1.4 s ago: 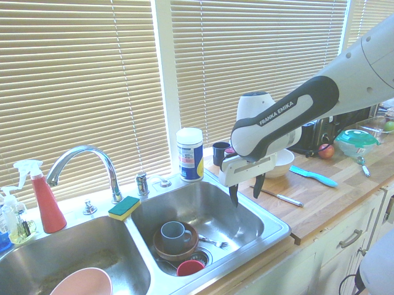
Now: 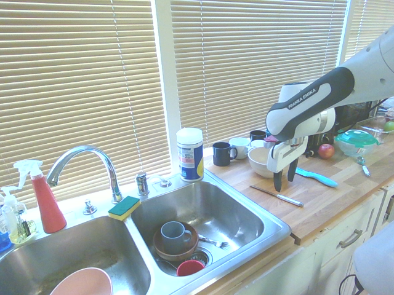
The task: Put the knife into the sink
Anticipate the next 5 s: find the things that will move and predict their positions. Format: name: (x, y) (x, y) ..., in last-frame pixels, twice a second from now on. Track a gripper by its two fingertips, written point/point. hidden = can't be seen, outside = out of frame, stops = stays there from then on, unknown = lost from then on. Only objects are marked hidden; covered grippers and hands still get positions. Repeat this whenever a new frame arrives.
silver table knife: (277, 196) (277, 196) (277, 196) (277, 196) (277, 196) (278, 196) (278, 196) (269, 190) (252, 187) (223, 202) (212, 211)
robot gripper: (278, 191)/(291, 181) (280, 199)/(292, 189) (282, 206)/(293, 196) (282, 207)/(294, 197) (284, 205)/(292, 198) (286, 203)/(290, 199) (286, 203)/(290, 200) (276, 197)/(280, 194) (258, 195)/(262, 193) (227, 211)/(232, 209) (215, 220)/(220, 218)

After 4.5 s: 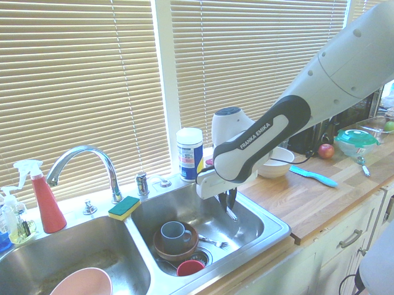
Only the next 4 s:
silver table knife: (221, 203) (212, 211) (203, 219) (202, 226) (202, 233) (201, 240) (199, 247) (197, 244) (196, 242)
robot gripper: (225, 212)/(230, 210) (215, 220)/(219, 218) (204, 229)/(208, 227) (203, 235)/(207, 233) (202, 241)/(207, 239) (201, 245)/(206, 243) (200, 246)/(207, 244) (191, 232)/(206, 227) (185, 224)/(205, 217)

